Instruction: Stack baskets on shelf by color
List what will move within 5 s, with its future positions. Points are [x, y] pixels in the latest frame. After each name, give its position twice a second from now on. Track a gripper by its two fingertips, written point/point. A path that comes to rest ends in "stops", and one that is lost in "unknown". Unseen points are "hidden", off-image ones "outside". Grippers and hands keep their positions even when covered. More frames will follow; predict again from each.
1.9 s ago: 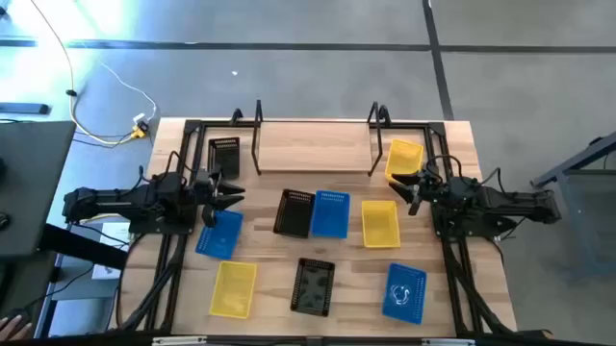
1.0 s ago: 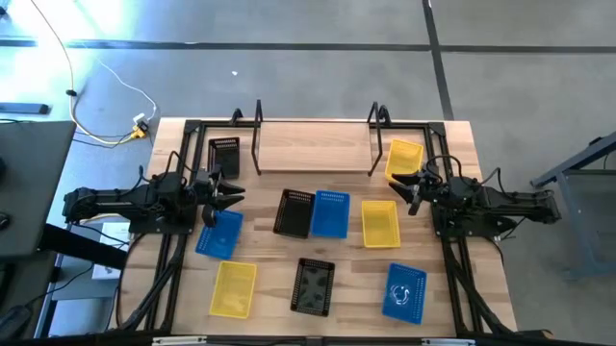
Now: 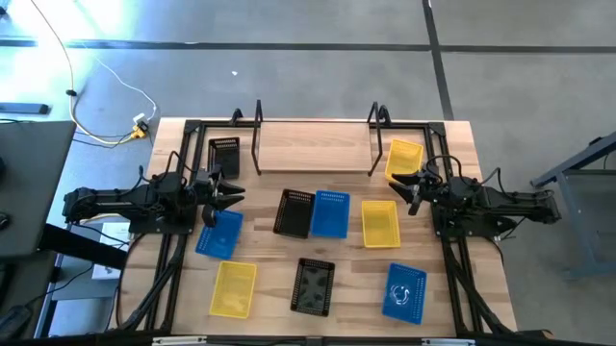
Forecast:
black plastic basket: [295, 213] [295, 213] [295, 213] [295, 213] [295, 213] [295, 213] [295, 213] [295, 213] [295, 213] [292, 211] [285, 197]
robot's left gripper: [245, 192]/[244, 197] [245, 192]/[244, 197] [245, 185]/[244, 191] [241, 180]/[239, 184] [241, 174]/[240, 179] [268, 191]/[267, 199] [280, 211]/[279, 219] [284, 225]/[282, 233] [285, 231]/[283, 239] [284, 234]/[284, 235] [280, 217]/[280, 217]

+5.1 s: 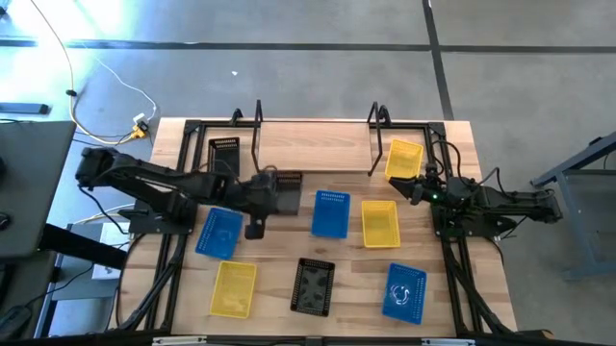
black plastic basket: [284, 193] [280, 158] [279, 148] stops
robot's left gripper: [279, 211]/[279, 211] [275, 174]/[275, 174] [278, 165]/[278, 165] [277, 166]/[277, 166] [277, 164]/[277, 166] [277, 161]/[277, 167] [281, 160]/[282, 170] [279, 167]/[280, 177] [272, 176]/[274, 186] stops
robot's right gripper: [388, 181]/[390, 179] [388, 180]/[390, 178] [389, 178]/[390, 177] [393, 174]/[392, 173] [396, 173]/[393, 171] [396, 175]/[393, 173] [396, 174]/[395, 170] [375, 191]/[376, 185] [377, 227]/[379, 219] [382, 250]/[384, 240] [381, 253]/[383, 244]

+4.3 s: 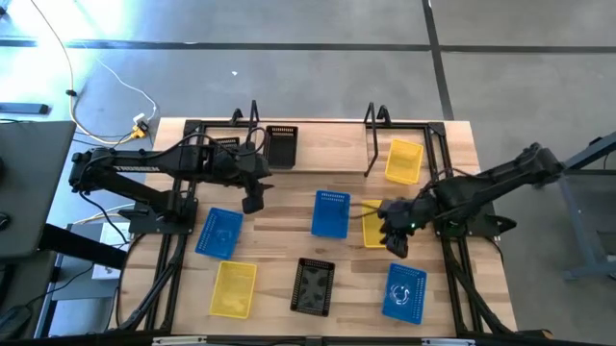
yellow plastic basket: [380, 224] [381, 225] [382, 226] [383, 227] [363, 212] [344, 172] [346, 138] [347, 142] stops
robot's right gripper: [381, 244]/[382, 235] [381, 252]/[383, 243] [381, 251]/[383, 244] [383, 250]/[383, 250] [371, 241]/[371, 241] [347, 187]/[347, 187] [347, 161]/[347, 161] [347, 165]/[347, 165] [350, 164]/[350, 164] [352, 165]/[352, 163] [353, 168]/[354, 163]

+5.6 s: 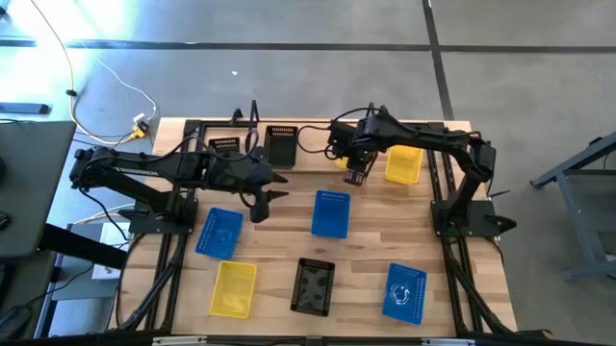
blue plastic basket: [331, 214] [331, 214] [331, 214] [331, 214] [330, 214] [328, 213] [326, 208] [322, 186] [318, 164] [315, 150] [315, 148]
robot's left gripper: [289, 183]/[289, 194] [315, 203]/[315, 214] [323, 221]/[322, 231] [322, 230]/[320, 239] [321, 229]/[320, 236] [320, 231]/[319, 234] [319, 232]/[319, 233] [311, 209]/[311, 209] [309, 181]/[309, 181] [313, 168]/[313, 168] [312, 167]/[312, 167]
robot's right gripper: [353, 166]/[355, 161] [352, 154]/[355, 150] [354, 149]/[358, 145] [355, 149]/[359, 145] [355, 149]/[359, 145] [355, 149]/[359, 146] [355, 149]/[359, 146] [357, 150]/[361, 147] [361, 146]/[365, 142] stops

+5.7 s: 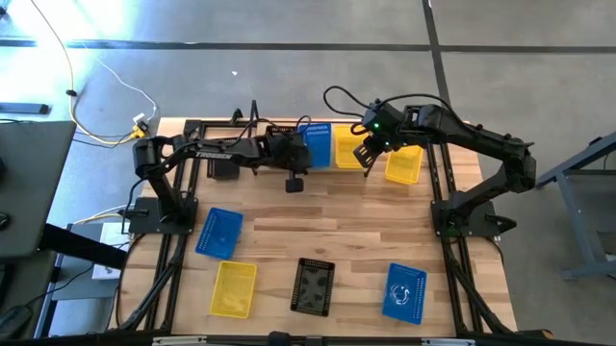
robot's left gripper: [312, 167]/[312, 167] [312, 168]/[312, 168] [312, 163]/[312, 168] [315, 166]/[315, 170] [316, 158]/[316, 163] [316, 158]/[316, 163] [294, 149]/[294, 155] [274, 150]/[276, 156] stops
robot's right gripper: [364, 145]/[369, 141] [365, 145]/[369, 141] [366, 146]/[370, 142] [368, 147]/[372, 143] [370, 154]/[374, 150] [381, 162]/[385, 158] [390, 166]/[394, 162] [398, 189]/[401, 184] [394, 194]/[396, 187] [391, 186]/[392, 179] [395, 187]/[397, 180]

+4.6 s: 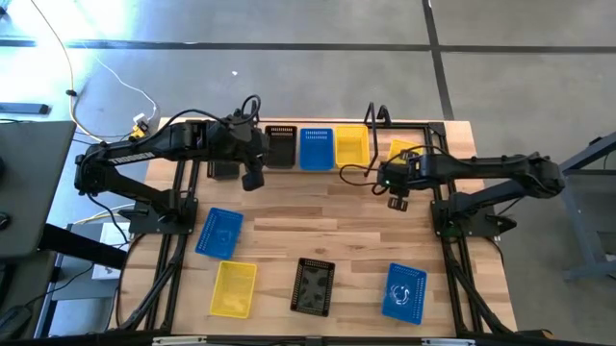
yellow plastic basket: [404, 161] [404, 161] [403, 162] [407, 169] [398, 163] [379, 128] [357, 110] [354, 124] [352, 136] [352, 139] [352, 143]
robot's left gripper: [273, 151]/[274, 157] [272, 148]/[273, 154] [272, 148]/[273, 154] [272, 148]/[273, 154] [271, 147]/[272, 152] [269, 148]/[271, 153] [261, 153]/[263, 158] stops
robot's right gripper: [392, 185]/[394, 178] [396, 185]/[398, 179] [398, 184]/[400, 178] [402, 189]/[402, 188] [394, 191]/[394, 191] [368, 153]/[368, 153] [355, 142]/[355, 142] [353, 159]/[353, 159] stops

